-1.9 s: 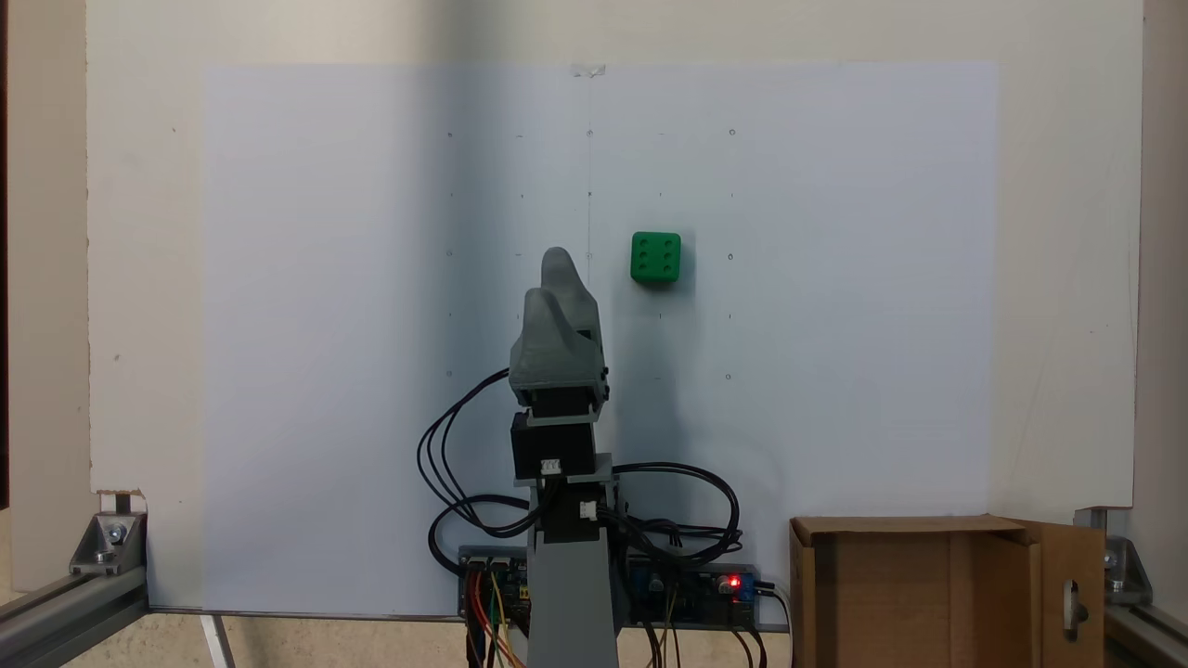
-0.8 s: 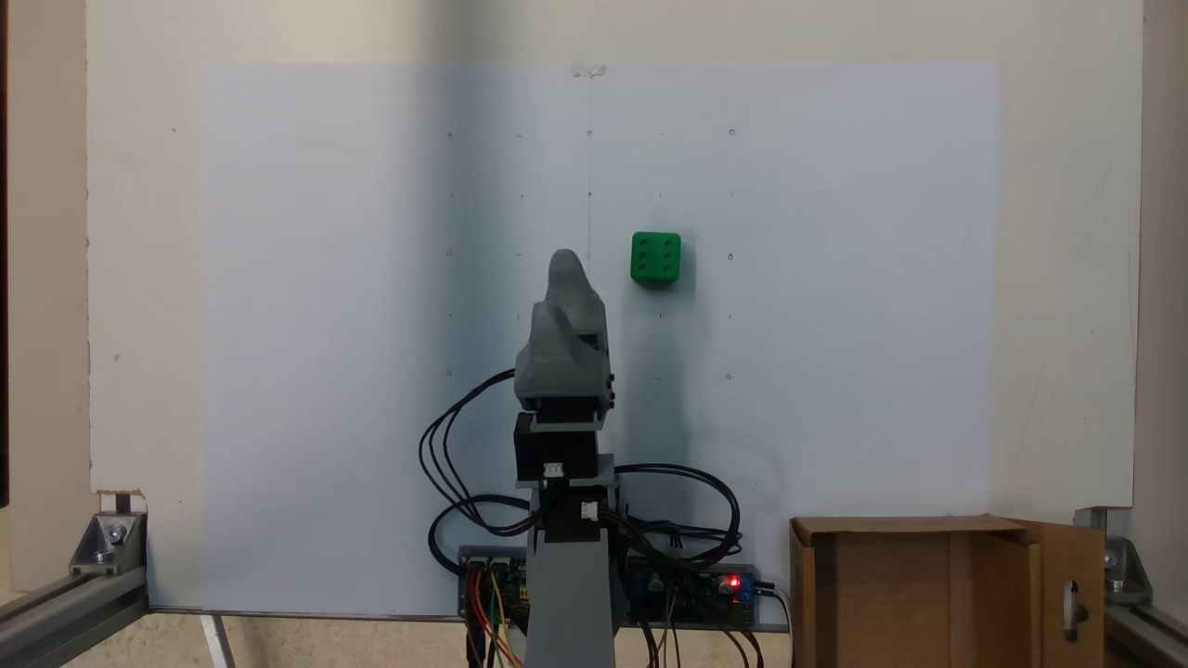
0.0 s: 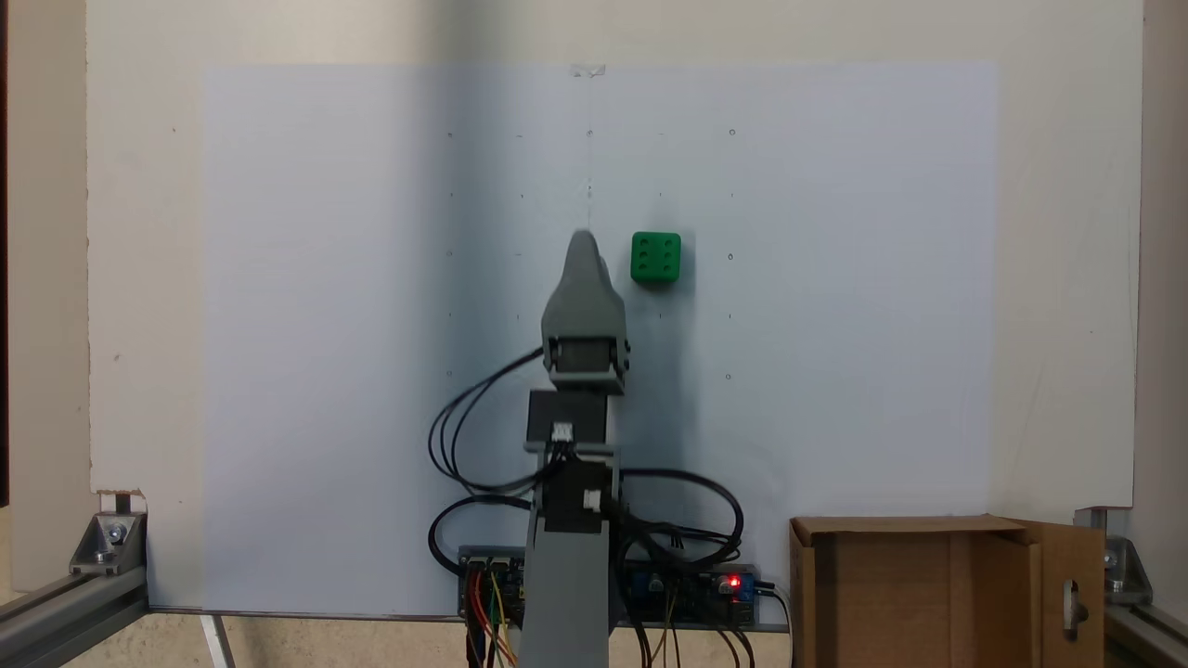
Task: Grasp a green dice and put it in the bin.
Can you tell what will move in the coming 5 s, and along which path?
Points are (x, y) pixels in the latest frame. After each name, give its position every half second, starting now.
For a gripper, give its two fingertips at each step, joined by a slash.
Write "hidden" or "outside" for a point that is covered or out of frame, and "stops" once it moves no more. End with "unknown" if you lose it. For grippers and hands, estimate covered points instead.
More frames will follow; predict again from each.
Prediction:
gripper: (586, 226)/(591, 255) (585, 164)/(585, 216) (600, 246)/(588, 316) (652, 339)/(619, 413) (686, 308)/(661, 386) (710, 274)/(692, 354) (680, 246)/(673, 325) (667, 232)/(665, 310) (671, 215)/(660, 292) (661, 213)/(649, 289) (660, 217)/(647, 289)

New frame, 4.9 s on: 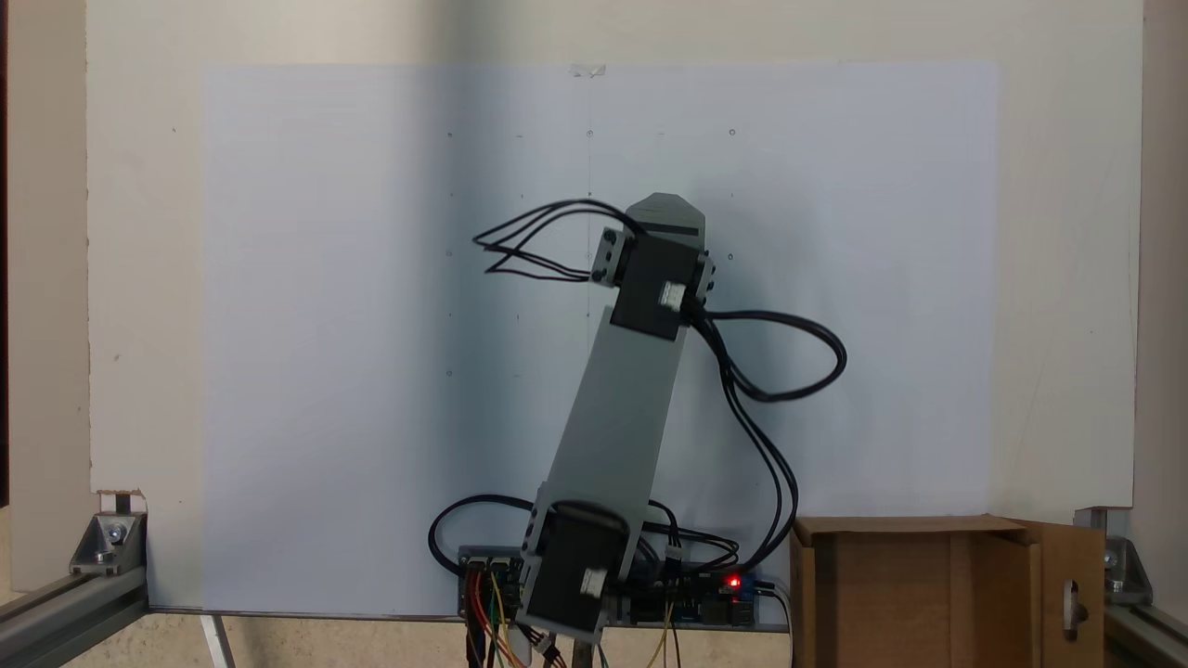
green dice: hidden hidden hidden hidden hidden hidden hidden hidden (958, 586) (880, 616) (843, 641)
gripper: (660, 217)/(647, 290) (660, 216)/(648, 287) (656, 229)/(644, 297) (660, 222)/(648, 287) (661, 245)/(652, 287) (659, 258)/(652, 292) (648, 215)/(640, 256) (743, 259)/(721, 296) (997, 549)/(947, 554) (1019, 627)/(953, 622) (1102, 636)/(1002, 614)

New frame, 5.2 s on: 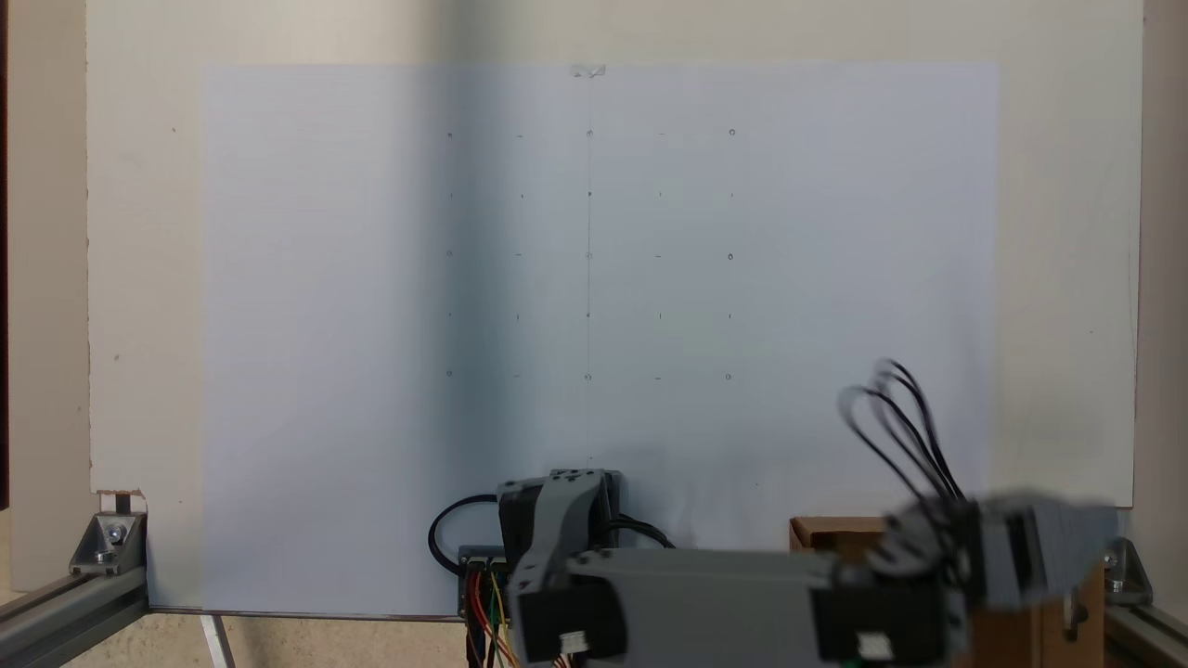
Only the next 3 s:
gripper: (1138, 532)/(1017, 520) (779, 84)/(737, 168) (569, 70)/(571, 153) (643, 88)/(631, 153) (620, 190)/(614, 237) (587, 247)/(587, 284) (583, 258)/(585, 275)

